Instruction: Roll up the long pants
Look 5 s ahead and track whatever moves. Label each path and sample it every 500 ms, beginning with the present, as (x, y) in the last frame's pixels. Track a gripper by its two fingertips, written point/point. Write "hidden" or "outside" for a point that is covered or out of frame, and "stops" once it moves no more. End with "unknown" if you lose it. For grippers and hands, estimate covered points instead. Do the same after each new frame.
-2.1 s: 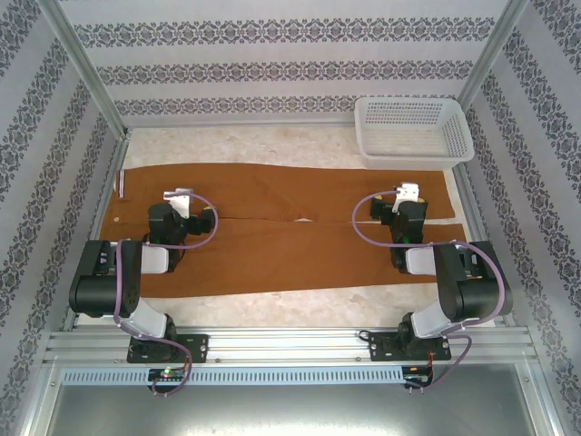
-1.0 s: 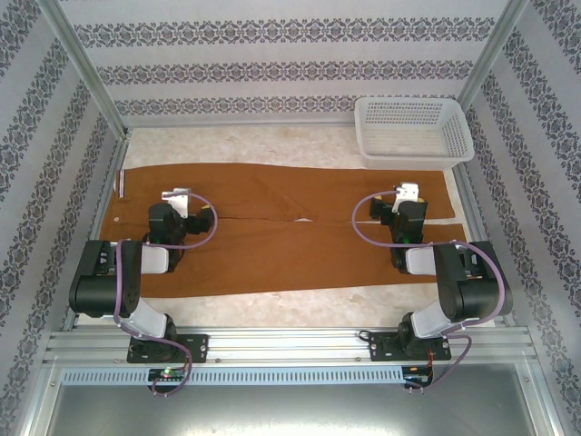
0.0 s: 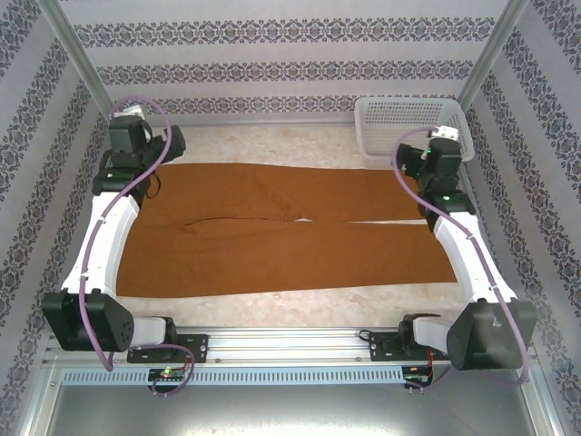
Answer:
robot's left gripper: (138, 146)/(173, 135) (133, 224)/(148, 196) (132, 267)/(135, 234) (101, 292)/(108, 257) (109, 313)/(114, 279) (106, 307)/(108, 274) (108, 286)/(108, 286) (105, 280)/(105, 279) (108, 279)/(108, 278) stops
robot's right gripper: (406, 148)/(441, 157) (432, 175)/(454, 197) (420, 190)/(439, 213) (418, 189)/(437, 212) (418, 189)/(437, 212) (420, 188)/(439, 211) (425, 200)/(444, 226) (450, 236)/(464, 269) (439, 265)/(448, 297) (435, 273)/(443, 298) (437, 277)/(446, 300)

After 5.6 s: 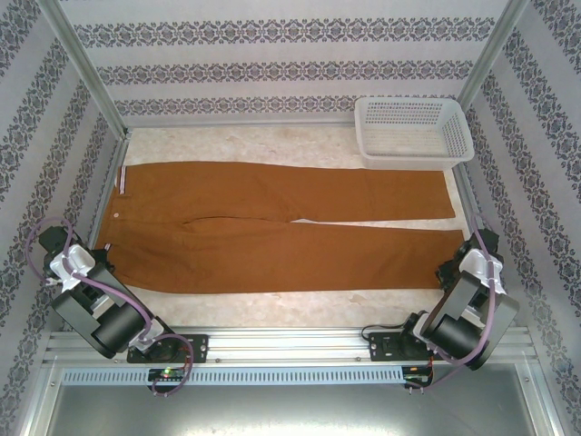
brown long pants: (267, 229) (268, 226) (266, 220) (264, 207) (266, 201) (268, 196) stops
robot's left gripper: (105, 274)/(105, 274) (103, 271)/(103, 271) (104, 265)/(104, 265) (98, 235)/(98, 235) (105, 194)/(105, 194) (115, 167)/(115, 167) (120, 155)/(120, 155) (119, 165)/(126, 145) (127, 170)/(127, 170) (166, 183)/(166, 183) (169, 188)/(169, 187)
robot's right gripper: (443, 283)/(448, 295) (449, 281)/(449, 281) (458, 254)/(458, 255) (455, 225)/(456, 226) (458, 207)/(458, 208) (454, 176)/(454, 177) (444, 167)/(444, 168) (440, 150)/(455, 164) (418, 153)/(419, 153) (363, 176)/(363, 176) (360, 194)/(361, 194)

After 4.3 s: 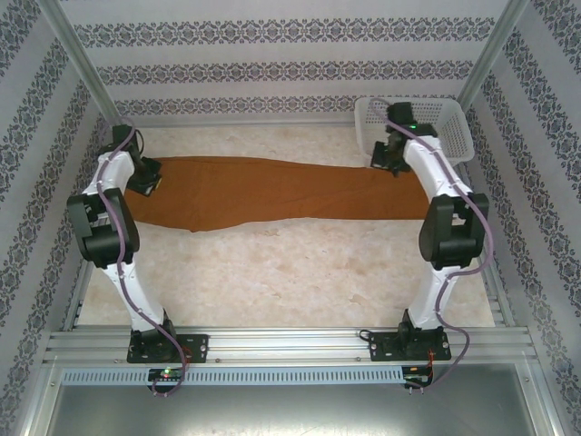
brown long pants: (269, 192) (269, 192) (271, 193) (271, 201) (267, 203) (263, 206) stops
robot's left gripper: (156, 184)/(156, 184) (168, 186)/(168, 186) (168, 188)/(168, 188) (165, 199)/(165, 199) (163, 200)/(163, 200) (147, 204)/(147, 204) (143, 200)/(143, 200) (143, 199)/(143, 199) stops
robot's right gripper: (384, 166)/(384, 166) (362, 187)/(363, 187) (360, 207)/(361, 207) (365, 221)/(366, 221) (387, 186)/(410, 191) (442, 191)/(460, 205) (439, 205)/(459, 218) (435, 211)/(452, 224) (438, 207)/(454, 220) (431, 207)/(448, 217) (410, 206)/(421, 213)

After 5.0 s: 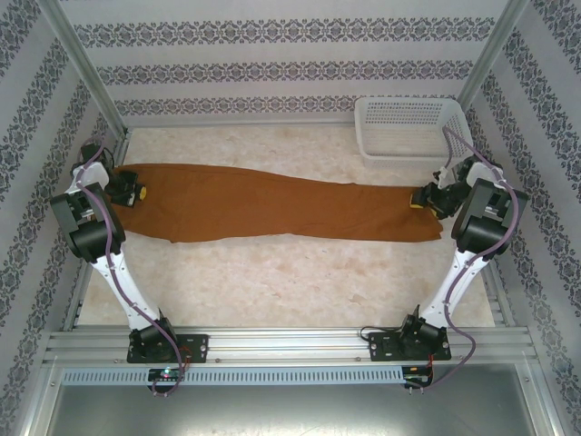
brown long pants: (261, 206) (260, 208) (286, 202) (298, 207) (298, 212) (275, 209) (265, 204) (251, 201) (246, 204) (241, 203) (240, 207)
robot's left gripper: (144, 194)/(144, 194) (144, 193)/(144, 193) (146, 193)/(147, 193) (143, 187)/(143, 187) (154, 181)/(154, 181) (152, 182)/(152, 182) (150, 181)/(150, 181) (149, 181)/(149, 180) (149, 182)/(149, 182) (149, 182)/(150, 182) (146, 186)/(154, 178)
robot's right gripper: (410, 206)/(421, 213) (424, 216)/(425, 216) (467, 183)/(468, 184) (505, 185)/(506, 185) (440, 162)/(441, 162) (346, 152)/(348, 152) (269, 145)/(270, 146) (222, 131)/(223, 132) (197, 158)/(198, 159) (187, 150)/(188, 151) (176, 159)/(183, 170)

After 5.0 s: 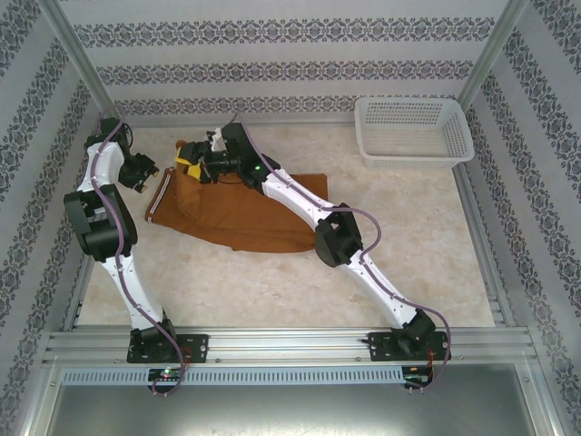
brown long pants: (240, 207) (239, 210) (239, 209) (240, 209) (241, 208) (247, 209) (253, 211) (252, 211) (252, 211) (255, 204) (256, 204)
robot's left gripper: (146, 186)/(154, 177) (137, 161)/(139, 158) (187, 188)/(187, 188) (215, 193)/(216, 193) (219, 184)/(219, 184) (227, 182)/(227, 182) (245, 176)/(245, 176) (205, 200)/(205, 200) (209, 234)/(209, 234) (218, 217)/(218, 217) (214, 210)/(215, 210)
robot's right gripper: (176, 159)/(183, 171) (198, 161)/(207, 171) (313, 168)/(314, 168) (317, 211)/(317, 211) (310, 238)/(310, 237) (267, 260)/(267, 259) (267, 247)/(267, 247) (323, 201)/(323, 201) (332, 220)/(332, 220) (313, 247)/(314, 247) (308, 246)/(321, 240)

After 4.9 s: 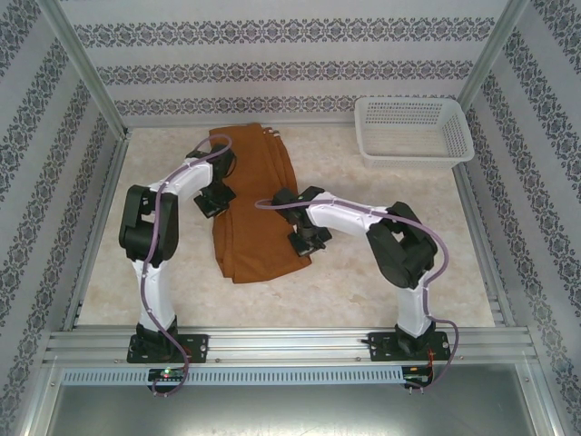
robot's left gripper: (218, 213)/(219, 213) (214, 191)/(220, 188) (248, 188)/(248, 188) (253, 191)/(253, 190) (254, 191)/(254, 190) (254, 191)/(254, 191) (250, 195)/(261, 189) (258, 194)/(258, 194) stops
robot's right gripper: (311, 251)/(313, 250) (289, 247)/(312, 225) (273, 283)/(282, 254) (270, 291)/(273, 263) (268, 281)/(268, 279) (261, 258)/(261, 258) (263, 263)/(270, 239) (276, 276)/(283, 250) (270, 283)/(276, 257) (271, 268)/(271, 268) (263, 262)/(263, 261)

